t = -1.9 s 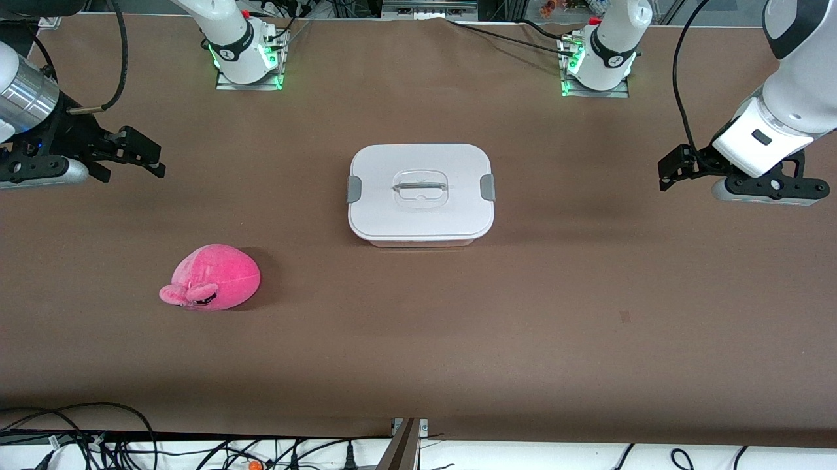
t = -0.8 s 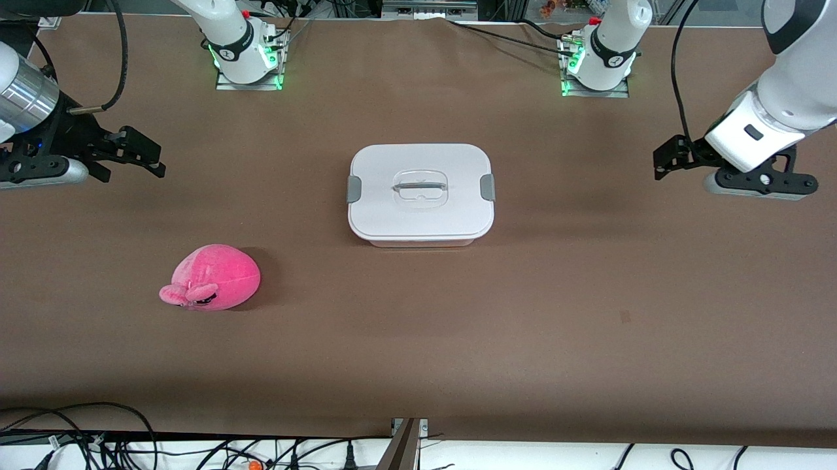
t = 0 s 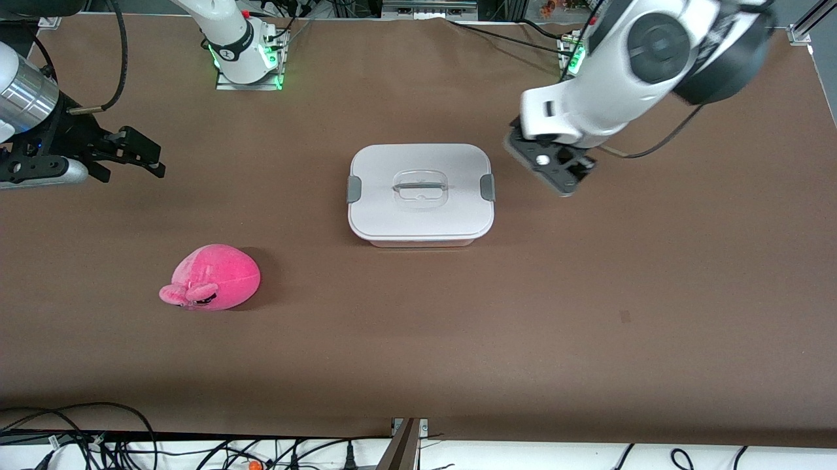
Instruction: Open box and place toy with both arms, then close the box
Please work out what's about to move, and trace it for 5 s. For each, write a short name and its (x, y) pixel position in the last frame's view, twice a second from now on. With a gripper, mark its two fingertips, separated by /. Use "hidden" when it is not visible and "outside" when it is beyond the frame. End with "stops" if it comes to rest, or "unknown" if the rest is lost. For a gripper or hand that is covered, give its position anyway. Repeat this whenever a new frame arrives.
white box lid with handle: (421, 192) (421, 192) (421, 192) (421, 192) (422, 185) (423, 173) (497, 158) (616, 169) (659, 184) (651, 185) (649, 185)
robot's left gripper: (518, 144)/(553, 176) (468, 164)/(485, 200) (436, 164)/(445, 200) (420, 171)/(426, 205) (423, 187)/(424, 196) (422, 179)/(422, 182) (480, 146)/(481, 149) (646, 174)/(647, 177) (662, 184)/(663, 188) stops
robot's right gripper: (110, 178)/(161, 173) (110, 177)/(161, 173) (110, 177)/(161, 173) (111, 176)/(162, 172) (113, 173)/(163, 169) (112, 173)/(162, 169) (108, 173)/(159, 170) (137, 207)/(183, 205) (151, 242)/(193, 243) (164, 260)/(202, 259) (167, 269)/(203, 267)

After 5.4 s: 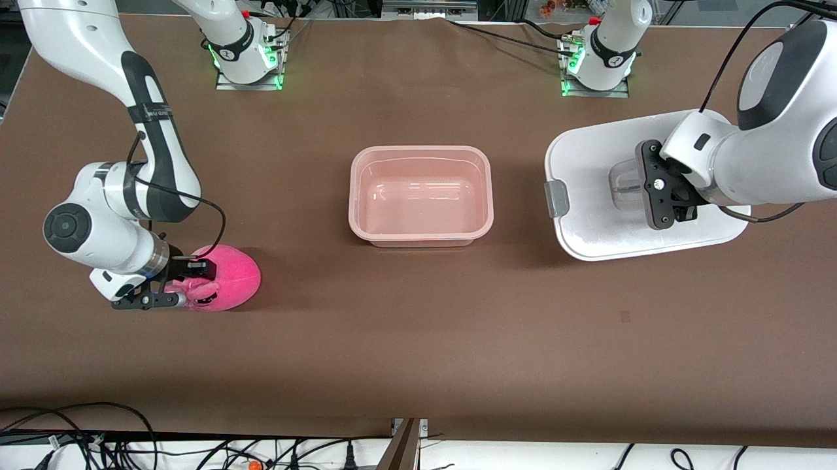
white box lid with handle: (647, 185) (647, 185) (647, 185) (647, 185) (647, 185) (647, 185) (646, 185) (640, 184) (634, 183) (633, 183) (578, 172)
pink plush toy: (213, 277) (214, 279) (242, 255) (282, 231) (346, 216) (374, 204) (393, 198) (405, 203) (416, 204) (427, 204) (429, 204)
robot's left gripper: (655, 183)/(655, 187) (654, 183)/(654, 187) (654, 183)/(654, 187) (654, 183)/(654, 187) (653, 183)/(654, 186) (653, 183)/(654, 186) (653, 182)/(653, 186) (648, 182)/(649, 185) (640, 180)/(640, 183) (640, 180)/(640, 183) (589, 170)/(589, 173)
robot's right gripper: (182, 277)/(210, 276) (195, 281)/(198, 281) (196, 266)/(200, 266) (265, 230)/(269, 228) (347, 202)/(349, 198) (394, 182)/(395, 179) (394, 187)/(394, 184) (407, 204)/(409, 195) (421, 224)/(435, 195) (342, 251)/(373, 221) (228, 229)/(275, 200)

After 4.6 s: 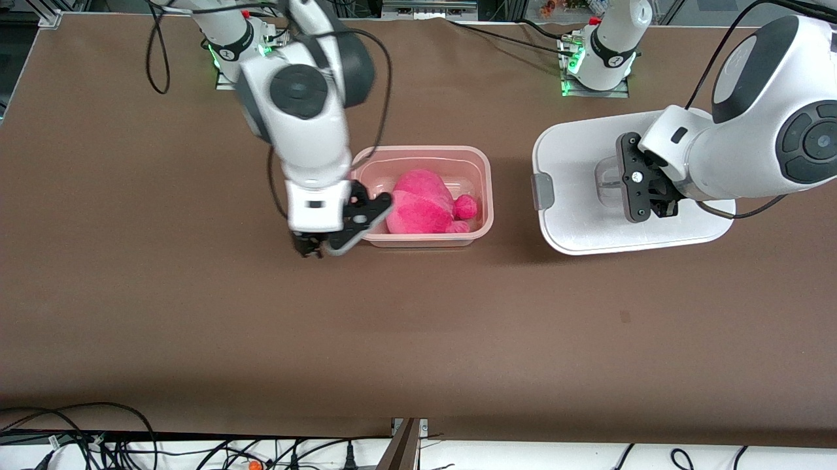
white box lid with handle: (633, 183) (562, 170) (459, 178) (424, 189) stops
robot's left gripper: (640, 180)/(640, 183) (568, 169)/(568, 173) (446, 171)/(446, 174) (421, 188)/(421, 191) (424, 190)/(424, 192) (424, 188)/(424, 191) (426, 183)/(426, 188) (447, 147)/(460, 180) (520, 154)/(563, 179) (617, 180)/(673, 194) (686, 185)/(739, 188)
robot's right gripper: (318, 253)/(354, 224) (197, 219)/(248, 192) (87, 162)/(145, 148) (76, 150)/(132, 141) (75, 157)/(132, 150) (74, 157)/(131, 151) (76, 152)/(133, 146) (68, 152)/(124, 147) (65, 156)/(121, 152) (69, 161)/(124, 157) (68, 165)/(124, 159)

